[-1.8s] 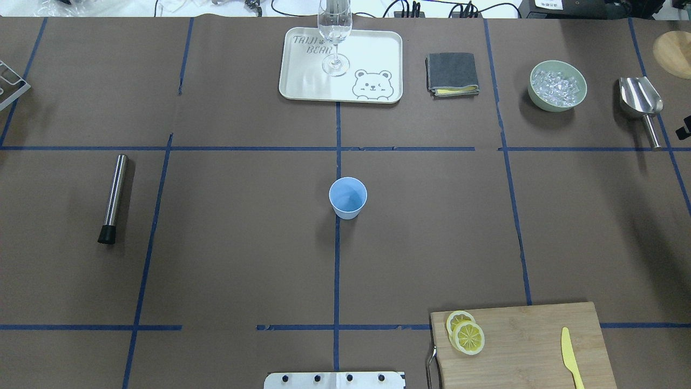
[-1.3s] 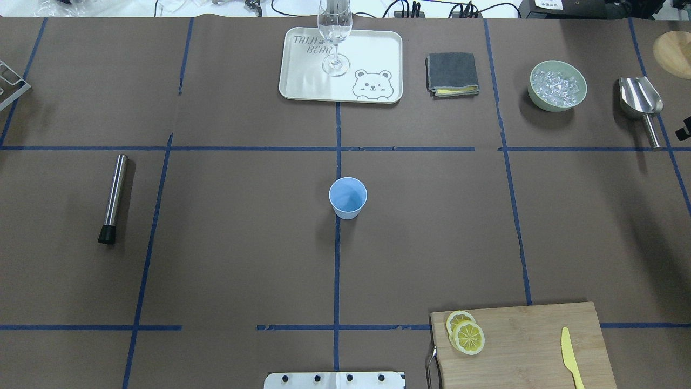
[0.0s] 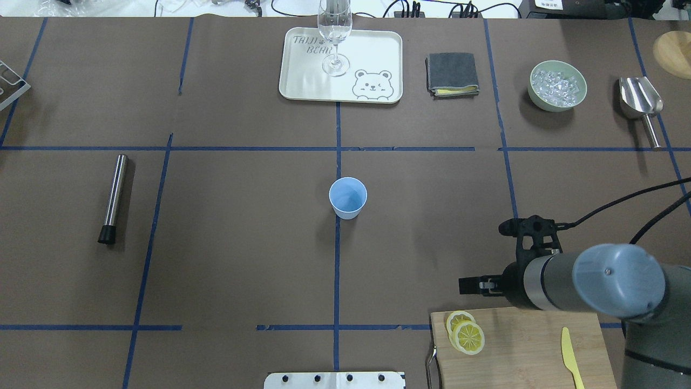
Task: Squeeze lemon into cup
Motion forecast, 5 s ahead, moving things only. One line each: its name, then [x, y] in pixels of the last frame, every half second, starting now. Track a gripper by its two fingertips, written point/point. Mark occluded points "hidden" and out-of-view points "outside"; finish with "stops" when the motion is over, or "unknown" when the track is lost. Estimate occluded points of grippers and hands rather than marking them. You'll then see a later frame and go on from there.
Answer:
lemon slice: [469, 338] [469, 338] [469, 338] [469, 338] [469, 338] [471, 336] [479, 331] [459, 307] [432, 278] [384, 217] [352, 186]
lemon slice: [461, 325] [461, 325] [461, 325] [461, 325] [461, 325] [467, 323] [448, 319] [445, 319] [445, 319] hidden [445, 319]
robot's right gripper: [466, 287]/[508, 287] [457, 335]/[499, 332] [458, 344]/[501, 340] [450, 348]/[493, 343] [451, 341]/[491, 337] [457, 333]/[485, 331] [463, 325]/[482, 324] [461, 309]/[479, 308] [410, 267]/[429, 268] [364, 201]/[383, 205] [341, 176]/[357, 179]

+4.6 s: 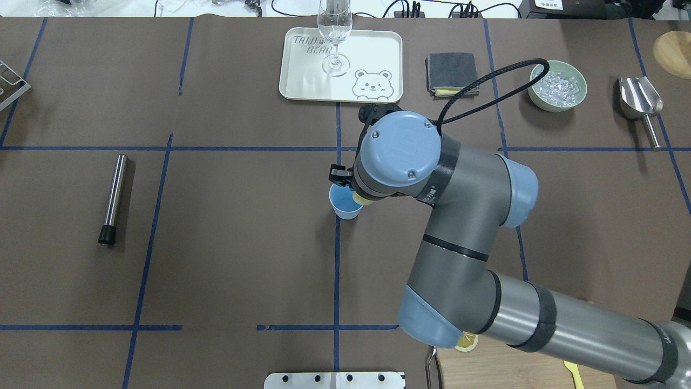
lemon slice: [364, 192] [348, 184] [347, 196] stops
steel muddler with black tip: [113, 199] [113, 199] [113, 199] [113, 199] [113, 199] [113, 199] [113, 199] [144, 180] [181, 158] [218, 135] [282, 128]
robot's left gripper: outside outside outside outside outside/[26, 115] [75, 164]/[114, 162] [100, 180]/[136, 180] [115, 187]/[136, 188] [132, 166]/[144, 167] [200, 122]/[212, 123] [289, 118]/[302, 121]
robot's right gripper: [355, 188]/[374, 191] [340, 177]/[356, 180] [337, 177]/[364, 183] [336, 180]/[367, 187] [384, 171]/[428, 181] [459, 157]/[504, 161] [469, 158]/[515, 162] [469, 158]/[514, 162] [469, 157]/[514, 161] [475, 148]/[521, 152] [495, 135]/[541, 141]

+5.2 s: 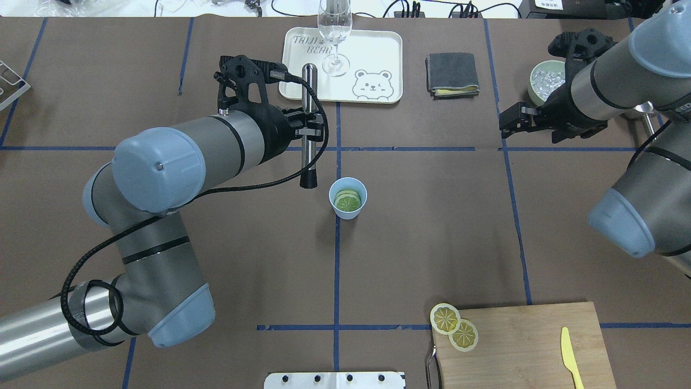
steel muddler with black tip: [309, 126] [328, 124] [337, 130] [346, 143] [349, 151] [349, 157] [349, 164] [351, 167] [347, 146] [285, 133] [201, 128]
robot's left gripper: [308, 110]/[322, 113] [321, 109]/[336, 112] [330, 115]/[345, 118] [341, 130]/[355, 132] [346, 139]/[360, 142] [342, 146]/[355, 149] [342, 157]/[355, 160] [347, 157]/[361, 161] [351, 132]/[366, 137] [278, 118]/[293, 124] [178, 111]/[191, 117]
robot's right gripper: [507, 135]/[553, 138] [519, 136]/[565, 138] [519, 137]/[566, 139] [520, 137]/[566, 139] [519, 139]/[565, 142] [518, 140]/[564, 142] [518, 140]/[564, 143] [517, 141]/[563, 143] [517, 141]/[563, 143] [520, 141]/[566, 144] [522, 142]/[569, 145]

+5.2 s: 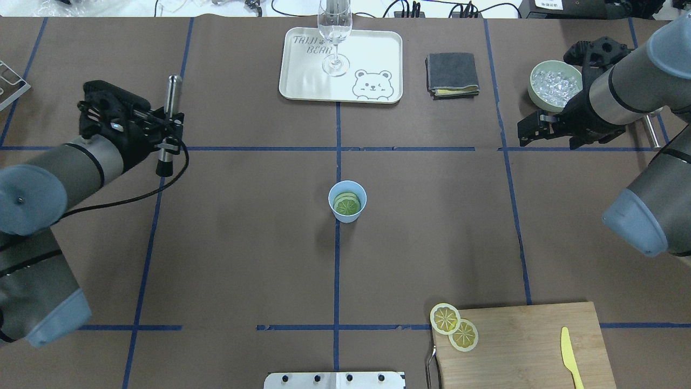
steel muddler with black tip: [170, 126] [143, 154] [117, 182] [104, 197] stops
robot's left gripper: [143, 117]/[156, 122] [86, 173]/[97, 176] [100, 187]/[112, 187] [106, 185]/[118, 185] [107, 186]/[119, 186] [101, 186]/[126, 186] [58, 151]/[98, 156] outside outside outside outside
robot's right gripper: [523, 143]/[569, 145] [531, 145]/[577, 146] [533, 145]/[580, 146] [533, 145]/[579, 146] [533, 147]/[579, 147] [532, 146]/[578, 147] [558, 133]/[604, 133] [639, 112]/[682, 109] outside outside outside

